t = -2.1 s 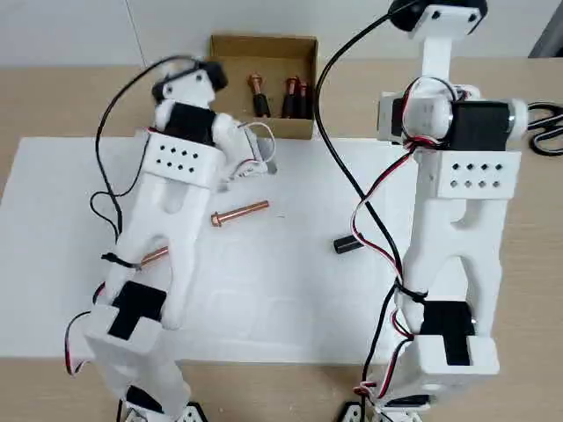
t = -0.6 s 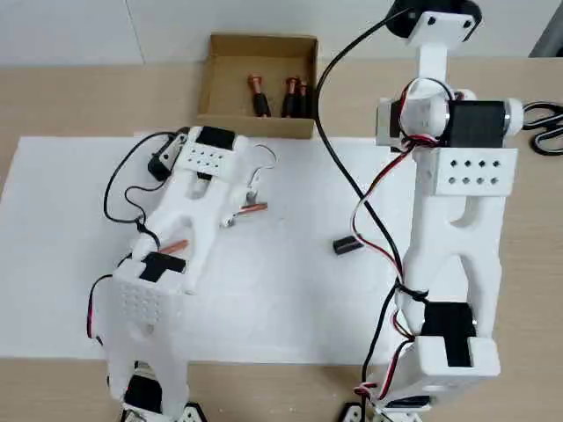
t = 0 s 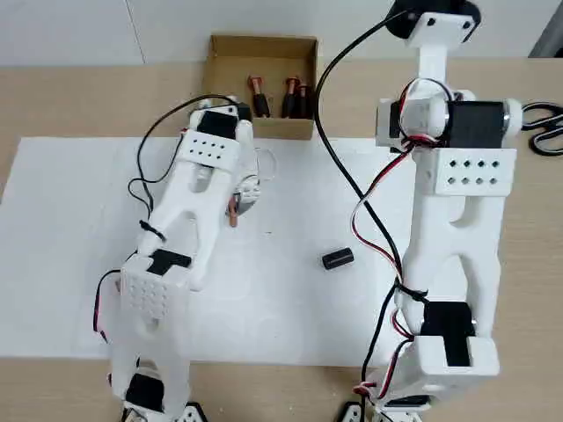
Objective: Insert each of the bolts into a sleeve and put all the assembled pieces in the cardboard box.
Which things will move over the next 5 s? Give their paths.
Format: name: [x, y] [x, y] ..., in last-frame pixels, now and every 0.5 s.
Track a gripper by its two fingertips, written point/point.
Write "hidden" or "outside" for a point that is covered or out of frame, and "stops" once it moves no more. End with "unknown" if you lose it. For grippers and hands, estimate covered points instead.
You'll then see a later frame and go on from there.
copper bolt: [231, 199] [219, 208] [219, 208] [219, 198] [219, 180] [224, 145] [244, 128] [275, 144] [306, 159] [320, 171] [324, 181]
black sleeve: hidden hidden hidden hidden hidden [404, 152] [359, 205] [347, 216] [335, 226] [331, 231] [331, 231]
left gripper: [223, 201]/[241, 212] [212, 207]/[232, 217] [211, 199]/[229, 206] [212, 188]/[228, 194] [213, 167]/[228, 170] [217, 135]/[236, 136] [234, 129]/[256, 128] [266, 144]/[288, 144] [298, 159]/[319, 160] [313, 170]/[333, 173] [317, 179]/[335, 183]
right gripper: [396, 122]/[422, 122] [396, 122]/[422, 122] [396, 122]/[422, 122] [393, 122]/[420, 122] [400, 119]/[432, 121] [387, 148]/[422, 150] [345, 204]/[372, 201] [334, 215]/[360, 211] [323, 227]/[348, 220] [318, 231]/[343, 224] [318, 231]/[343, 224]

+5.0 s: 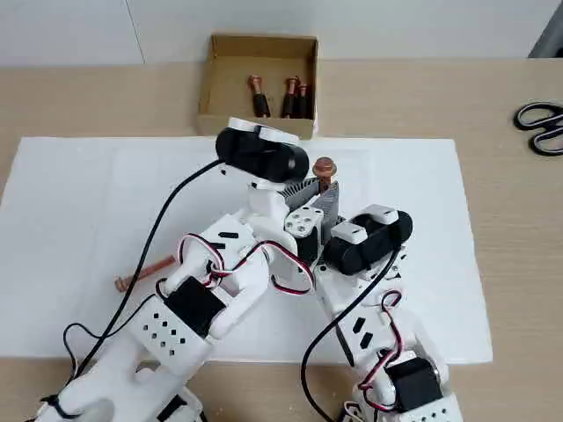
copper bolt: [324, 181] [325, 200] [325, 220] [324, 229] hidden hidden hidden hidden [254, 96] stops
black sleeve: [331, 231] [330, 232] [326, 234] [325, 235] hidden [311, 47] hidden hidden [254, 104] stops
copper bolt with black sleeve: [259, 96] [259, 96] [259, 96] [259, 96] [259, 96] [259, 96] [258, 96] [247, 96] [222, 97] [216, 97] [216, 97]
left gripper: [317, 179]/[335, 183] [317, 198]/[335, 203] [317, 217]/[335, 223] [276, 187]/[319, 199] [195, 191]/[233, 193] [172, 204]/[205, 207] [173, 209]/[206, 215] [174, 212]/[207, 218] [174, 212]/[207, 218] [174, 214]/[206, 221] [174, 216]/[205, 223]
right gripper: [318, 231]/[343, 224] [318, 232]/[342, 225] [315, 232]/[340, 226] [312, 232]/[338, 226] [327, 189]/[352, 183] [315, 93]/[337, 88] [286, 56]/[309, 52] [268, 57]/[300, 53] [286, 50]/[334, 43] [318, 58]/[371, 53] [333, 101]/[376, 89]

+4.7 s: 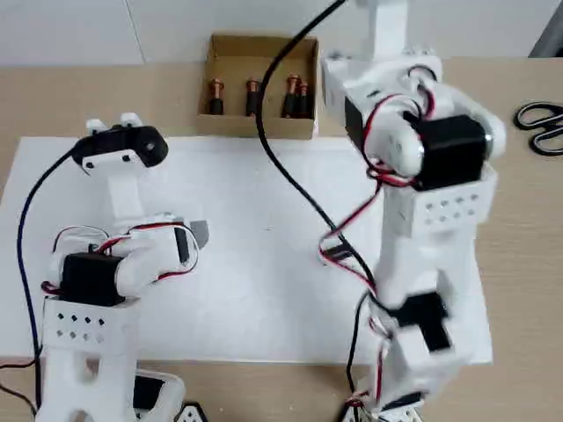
black sleeve: [336, 254] [336, 254] [336, 254] [336, 254] [333, 256] [332, 254] [336, 240] [340, 225] [340, 221] [340, 220] [342, 213]
left gripper: [174, 215]/[206, 222] [174, 217]/[205, 224] [174, 218]/[205, 225] [174, 219]/[204, 226] [174, 219]/[204, 226] [174, 220]/[204, 227] [174, 222]/[204, 231] [174, 225]/[204, 235] [175, 225]/[204, 235] [175, 224]/[205, 234] [138, 236]/[165, 245]
right gripper: [333, 58]/[387, 55] [334, 129]/[369, 112] [335, 200]/[350, 170] [335, 258]/[334, 218] [331, 264]/[328, 229] [328, 264]/[325, 236] [329, 245]/[336, 227] [330, 226]/[347, 218] [330, 221]/[349, 215] [330, 220]/[349, 214] [332, 213]/[351, 207]

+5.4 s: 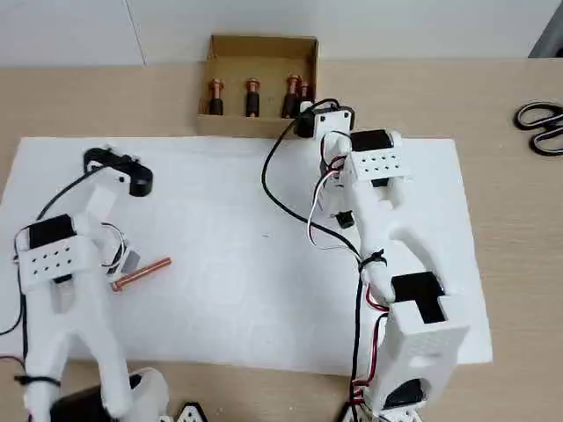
copper bolt: [141, 274] [157, 298] [169, 303] [180, 308] [183, 309] [184, 309] [187, 305] [187, 263] [192, 217] [203, 190] [209, 184]
black sleeve: [343, 214] [343, 211] [344, 206] [345, 201] [346, 195] [347, 192] [347, 192] [347, 192] [348, 192] [350, 191] [355, 187]
left gripper: [109, 258]/[133, 268] [113, 262]/[138, 273] [118, 272]/[142, 287] [123, 281]/[145, 301] [156, 295]/[179, 312] [172, 313]/[197, 328] [172, 312]/[186, 326] [171, 266]/[179, 279] [175, 212]/[179, 227] [182, 180]/[187, 195] [181, 171]/[198, 182]
right gripper: [333, 214]/[352, 207] [333, 211]/[352, 205] [333, 206]/[353, 200] [334, 201]/[353, 195] [335, 194]/[355, 188] [336, 191]/[355, 186] [336, 191]/[355, 186] [337, 191]/[356, 186] [337, 191]/[357, 186] [340, 190]/[359, 185] [344, 186]/[364, 181]

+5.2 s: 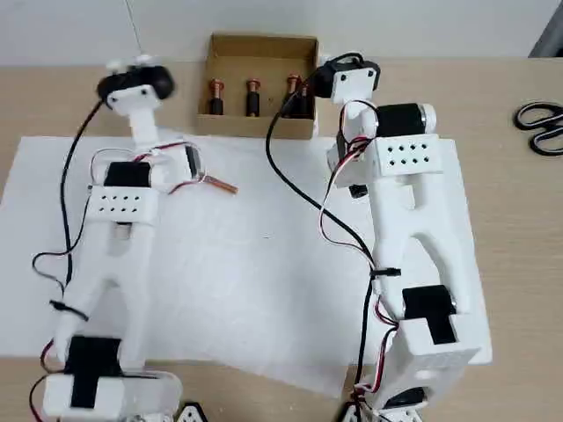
copper bolt: [211, 181] [211, 180] [211, 179] [213, 178] [217, 144] [232, 148] [246, 151] [261, 156] [278, 164] [294, 172] [302, 175]
black sleeve: [356, 186] [357, 186] [357, 186] [359, 185] [362, 178] hidden hidden hidden hidden [311, 230] [311, 230]
left gripper: [180, 167]/[202, 178] [184, 174]/[200, 174] [191, 175]/[204, 167] [197, 170]/[212, 164] [208, 133]/[224, 131] [222, 139]/[240, 136] [237, 145]/[256, 142] [252, 151]/[272, 148] [269, 158]/[289, 156] [286, 165]/[306, 165] [294, 168]/[314, 168]
right gripper: [346, 184]/[366, 179] [347, 185]/[367, 180] [347, 185]/[367, 180] [348, 183]/[368, 178] [347, 178]/[368, 174] [332, 191]/[354, 184] [317, 204]/[340, 195] [305, 215]/[328, 205] [303, 223]/[326, 211] [302, 231]/[323, 217] [301, 234]/[322, 219]

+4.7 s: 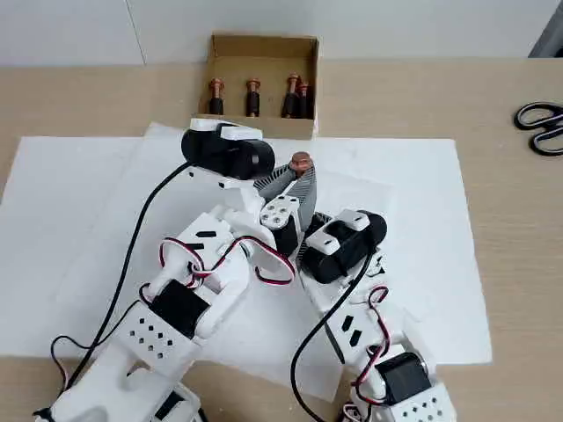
copper bolt: [301, 176] [303, 175] [305, 174] [307, 176] [307, 181] [306, 200] [307, 217] [309, 229] hidden hidden hidden
left gripper: [293, 168]/[312, 168] [295, 167]/[314, 167] [297, 167]/[317, 167] [299, 169]/[318, 169] [300, 174]/[319, 175] [298, 194]/[316, 197] [296, 210]/[319, 216] [271, 218]/[301, 227] [212, 217]/[242, 224] [163, 216]/[194, 220] [148, 214]/[189, 216]
right gripper: [301, 234]/[322, 219] [301, 234]/[322, 219] [301, 234]/[322, 219] [301, 234]/[323, 219] [301, 234]/[323, 220] [299, 236]/[321, 222] [299, 235]/[322, 221] [298, 208]/[321, 194] [294, 140]/[317, 130] [290, 81]/[314, 73] [284, 52]/[317, 45]

